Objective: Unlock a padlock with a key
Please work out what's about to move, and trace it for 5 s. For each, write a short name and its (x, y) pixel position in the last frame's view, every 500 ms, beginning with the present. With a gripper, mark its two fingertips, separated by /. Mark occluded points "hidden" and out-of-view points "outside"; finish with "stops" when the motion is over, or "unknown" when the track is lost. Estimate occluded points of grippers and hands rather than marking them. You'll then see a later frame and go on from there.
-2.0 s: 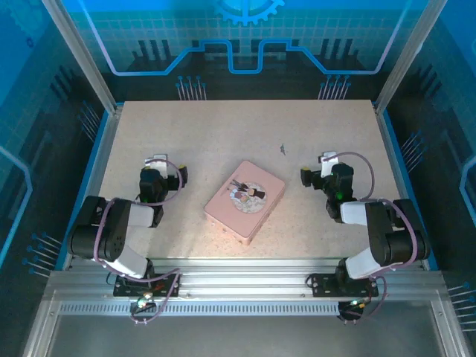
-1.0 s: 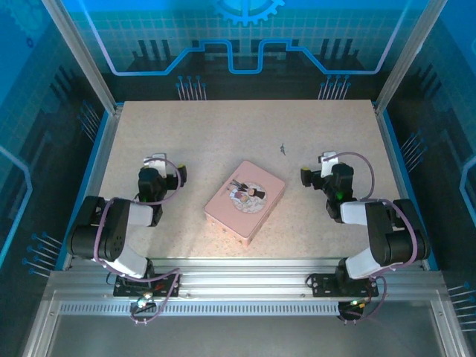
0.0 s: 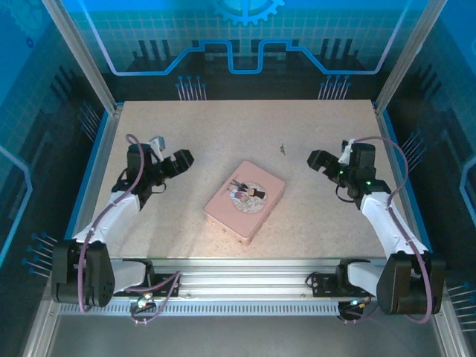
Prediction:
pink tin box: (245, 202) (245, 202) (239, 200) (239, 196) (239, 196) (239, 196) (239, 196) (231, 196) (228, 189) (235, 176) (239, 172)
small blue padlock: hidden hidden hidden hidden (211, 205) (211, 205) (211, 205) (209, 209) (219, 212) (237, 199) (240, 196)
robot's left gripper: (171, 162)/(189, 155) (203, 189)/(216, 186) (207, 204)/(216, 201) (216, 213)/(225, 210) (199, 199)/(221, 194) (200, 160)/(223, 157) (211, 154)/(231, 153) (206, 167)/(222, 166) (194, 177)/(208, 175) (200, 176)/(214, 171) (204, 174)/(219, 168)
robot's right gripper: (315, 156)/(333, 169) (278, 187)/(293, 196) (260, 178)/(274, 186) (239, 159)/(254, 164) (255, 163)/(278, 170) (269, 203)/(291, 215) (256, 210)/(274, 225) (248, 201)/(265, 216) (249, 176)/(266, 188) (250, 153)/(268, 162) (254, 150)/(272, 159)

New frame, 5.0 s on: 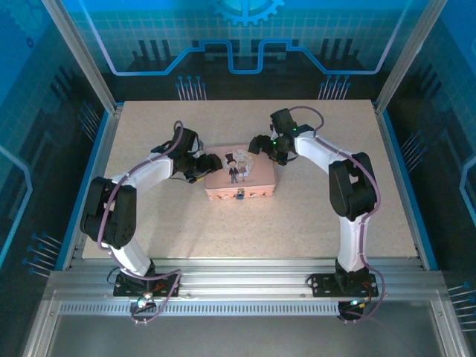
small metal key: hidden hidden (283, 150) (283, 150) (283, 150) (284, 150) (283, 148) (286, 136) (275, 150) (267, 164) (264, 169)
robot's left gripper: (204, 174)/(219, 168) (203, 173)/(225, 166) (195, 174)/(217, 167) (208, 192)/(226, 188) (205, 196)/(223, 191) (205, 198)/(222, 193) (205, 198)/(223, 192) (212, 184)/(227, 180) (230, 155)/(242, 153) (251, 158)/(260, 160) (260, 162)/(267, 165)
robot's right gripper: (254, 150)/(272, 159) (255, 153)/(275, 163) (275, 143)/(292, 151) (281, 142)/(292, 146) (281, 146)/(289, 148) (284, 148)/(288, 149) (286, 150)/(286, 150) (291, 129)/(292, 130) (280, 146)/(280, 146) (268, 164)/(268, 164) (267, 164)/(267, 164)

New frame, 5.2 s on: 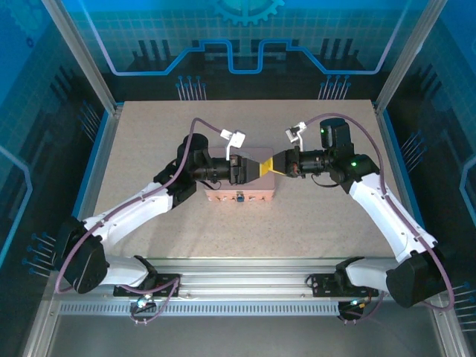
robot's left gripper: (262, 163)/(268, 166) (264, 164)/(267, 166) (264, 166)/(265, 167) (262, 170)/(262, 171) (261, 175)/(261, 175) (262, 175)/(262, 175) (258, 174)/(261, 177) (249, 170)/(254, 174) (256, 171)/(259, 173) (259, 171)/(260, 173) (259, 174)/(259, 174)
robot's right gripper: (266, 163)/(267, 164) (266, 163)/(266, 163) (268, 163)/(268, 164) (267, 167)/(268, 168) (267, 168)/(271, 171) (262, 172)/(263, 173) (264, 172)/(265, 172) (266, 169)/(266, 170) stops

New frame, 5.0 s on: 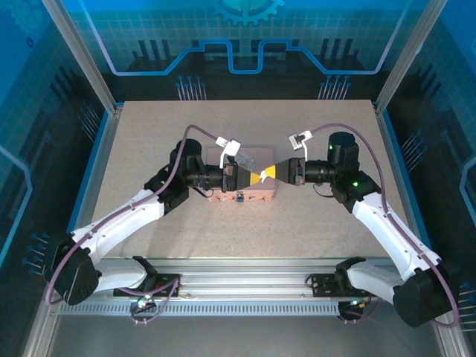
small metal key: (263, 176) (260, 178) (260, 184) (261, 184) (260, 184) (262, 174) (261, 158) (255, 152) (255, 152) (254, 151) (248, 150)
robot's left gripper: (259, 174)/(259, 174) (257, 174)/(257, 174) (257, 184)/(257, 184) (257, 184)/(257, 184) (246, 175)/(257, 182) (224, 161)/(241, 155) (242, 153)/(249, 140) (255, 151)/(258, 139) (257, 148)/(258, 145) (256, 147)/(256, 146) (245, 139)/(246, 138)
robot's right gripper: (267, 168)/(267, 169) (274, 171)/(278, 172) (265, 177)/(268, 177) (264, 181)/(264, 181) (264, 180)/(264, 180) (268, 168)/(269, 168) (267, 151)/(267, 151) (263, 151)/(263, 150) (262, 153)/(263, 152) (259, 158)/(265, 152) (270, 163)/(298, 151)

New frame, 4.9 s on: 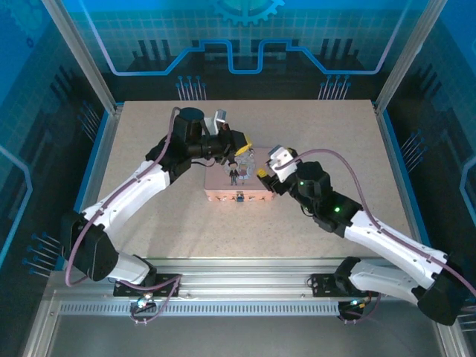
small metal key: (251, 150) (245, 152) (248, 157) (251, 155) (250, 154) (250, 153) (251, 152) (251, 151) (255, 153) (263, 156) (271, 159)
robot's left gripper: (249, 140)/(249, 140) (241, 142)/(242, 142) (247, 151)/(247, 151) (249, 144)/(249, 144) (247, 143)/(248, 143) (247, 142)/(247, 142) (249, 141)/(249, 141) (249, 140)/(249, 140) (243, 143)/(248, 141) (225, 153)/(242, 149) (216, 196)/(236, 193)
robot's right gripper: (264, 165)/(283, 152) (281, 153)/(304, 154) (269, 156)/(274, 161) (260, 149)/(261, 153) (256, 150)/(256, 152) (258, 147)/(258, 150) (257, 148)/(257, 150) (256, 148)/(256, 148) (259, 148)/(259, 148) (272, 153)/(272, 154) (279, 158)/(279, 158)

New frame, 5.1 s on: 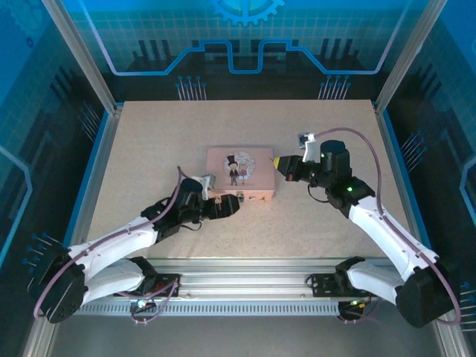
pink tin box: (240, 174) (240, 174) (241, 173) (242, 171) (243, 169) (243, 169) (244, 168) (246, 167) stops
small metal key: (272, 160) (264, 141) (259, 135) (255, 136) (253, 137) (255, 133) stops
small blue padlock: (239, 198) (239, 198) (240, 197) (240, 195) (241, 194) (242, 193) (244, 192) (250, 191) (254, 190) (252, 190) (250, 189)
robot's left gripper: (217, 202)/(237, 201) (227, 200)/(248, 204) (234, 196)/(254, 203) (242, 197)/(258, 206) (241, 195)/(257, 203) (233, 192)/(252, 198) (241, 191)/(259, 197) (244, 190)/(258, 195) (249, 189)/(261, 193) (245, 188)/(258, 193) (239, 188)/(256, 192)
robot's right gripper: (278, 158)/(278, 158) (269, 137)/(269, 137) (259, 129)/(260, 129) (257, 133)/(258, 133) (259, 136)/(259, 136) (260, 125)/(261, 125) (261, 131)/(262, 131) stops

